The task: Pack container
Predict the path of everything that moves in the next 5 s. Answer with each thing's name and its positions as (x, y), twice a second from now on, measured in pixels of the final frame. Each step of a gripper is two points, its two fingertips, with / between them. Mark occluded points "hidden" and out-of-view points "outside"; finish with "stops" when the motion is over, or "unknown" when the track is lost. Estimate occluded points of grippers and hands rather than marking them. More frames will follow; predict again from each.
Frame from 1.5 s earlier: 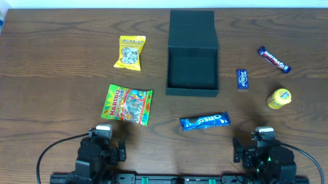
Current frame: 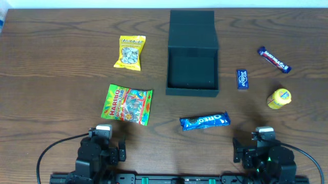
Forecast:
left gripper: (86, 138)/(123, 137) (97, 125)/(129, 124) (107, 112)/(136, 112) (122, 100)/(148, 102) (134, 103)/(159, 101) (126, 107)/(150, 92) (121, 112)/(147, 87) (117, 111)/(141, 83) (119, 113)/(140, 85) (121, 116)/(140, 90) (122, 119)/(139, 92)

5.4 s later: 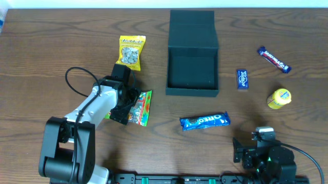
green Haribo candy bag: (128, 105) (128, 106) (127, 106) (126, 107) (125, 107) (128, 103) (151, 83) (188, 67) (206, 62) (202, 63) (200, 67)
left gripper: (121, 121)/(137, 94) (122, 118)/(136, 96) (123, 115)/(135, 98) (125, 113)/(133, 100) (126, 112)/(132, 103) (127, 107)/(133, 99) (148, 86)/(156, 84) (185, 69)/(193, 72) (203, 65)/(211, 68) (199, 65)/(208, 68) (198, 68)/(206, 70)

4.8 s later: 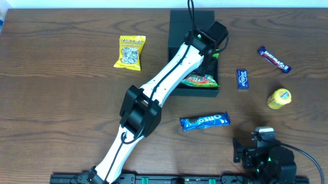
green Haribo candy bag: (200, 66) (200, 68) (200, 70) (199, 70) (198, 71) stops
left gripper: (198, 67)/(206, 70) (197, 69)/(206, 71) (196, 69)/(206, 72) (194, 69)/(207, 73) (192, 69)/(208, 74) (191, 71)/(208, 78) (190, 74)/(207, 81) (190, 87)/(209, 105) (192, 104)/(212, 136) (191, 107)/(207, 141) (192, 102)/(207, 136)

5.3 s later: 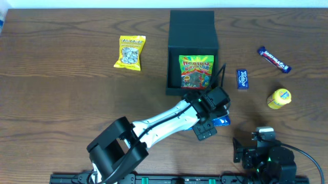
blue Oreo pack: (205, 122) (205, 122) (205, 122) (205, 122) (205, 122) (205, 121) (206, 121) (208, 119) (193, 91) (185, 65) (180, 68)
left gripper: (193, 102)/(207, 136) (195, 103)/(207, 136) (197, 105)/(207, 134) (199, 108)/(207, 131) (200, 112)/(207, 129) (201, 114)/(207, 128) (201, 114)/(208, 128) (202, 113)/(209, 127) (184, 93)/(195, 104) (178, 67)/(190, 71) (174, 66)/(188, 70)

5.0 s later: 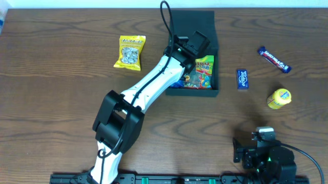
left gripper: (174, 66)/(188, 70) (173, 68)/(186, 72) (171, 69)/(186, 73) (168, 68)/(185, 73) (165, 67)/(182, 73) (162, 66)/(179, 72) (140, 59)/(165, 63) (114, 51)/(148, 52) (112, 49)/(144, 50) (116, 48)/(146, 50) (118, 49)/(147, 51)

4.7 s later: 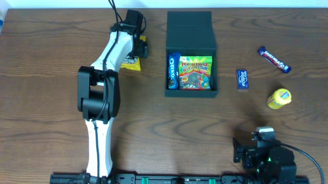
yellow candy bag: (130, 53) (131, 53) (131, 53) (132, 53) (133, 53) (134, 55) (140, 52) (158, 55) (182, 66) (180, 67) (180, 68)
left gripper: (117, 48)/(147, 50) (118, 49)/(147, 51) (119, 50)/(147, 52) (123, 50)/(146, 53) (127, 51)/(145, 53) (130, 52)/(144, 54) (137, 51)/(150, 53) (155, 55)/(167, 57) (179, 66)/(191, 70) (178, 67)/(191, 71) (177, 68)/(191, 72)

